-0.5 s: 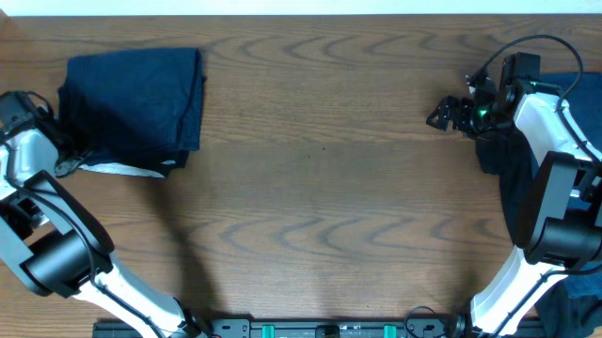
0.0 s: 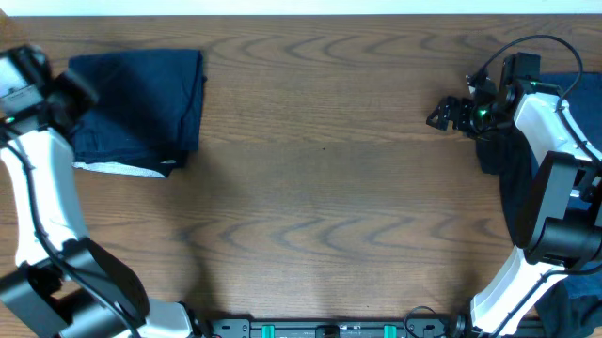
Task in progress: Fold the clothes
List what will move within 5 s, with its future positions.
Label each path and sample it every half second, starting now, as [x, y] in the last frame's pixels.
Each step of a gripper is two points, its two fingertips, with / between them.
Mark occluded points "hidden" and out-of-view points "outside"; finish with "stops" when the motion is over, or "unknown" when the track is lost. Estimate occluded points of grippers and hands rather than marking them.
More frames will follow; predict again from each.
robot's left gripper: [76, 94]/[81, 90] [78, 98]/[116, 69] stops
robot's right gripper: [429, 120]/[464, 132] [429, 120]/[464, 132] [429, 120]/[464, 132] [437, 77]/[484, 77] [462, 116]/[536, 95] [430, 175]/[487, 160] [424, 190]/[477, 177] [428, 191]/[480, 184] stops

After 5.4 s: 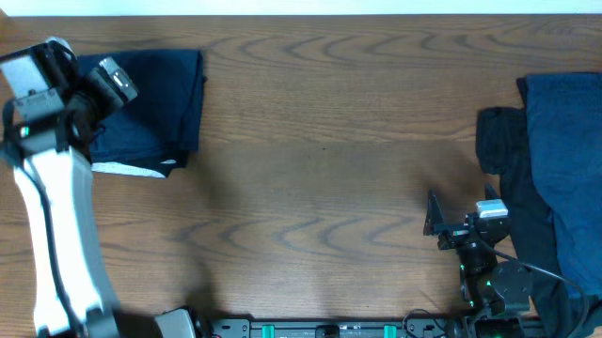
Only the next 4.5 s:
robot's left gripper: [80, 103]/[122, 75] [97, 117]/[153, 96] [154, 183]/[203, 172] [171, 185]/[214, 179] [176, 196]/[218, 189] [170, 198]/[214, 191] [161, 192]/[210, 188] stops

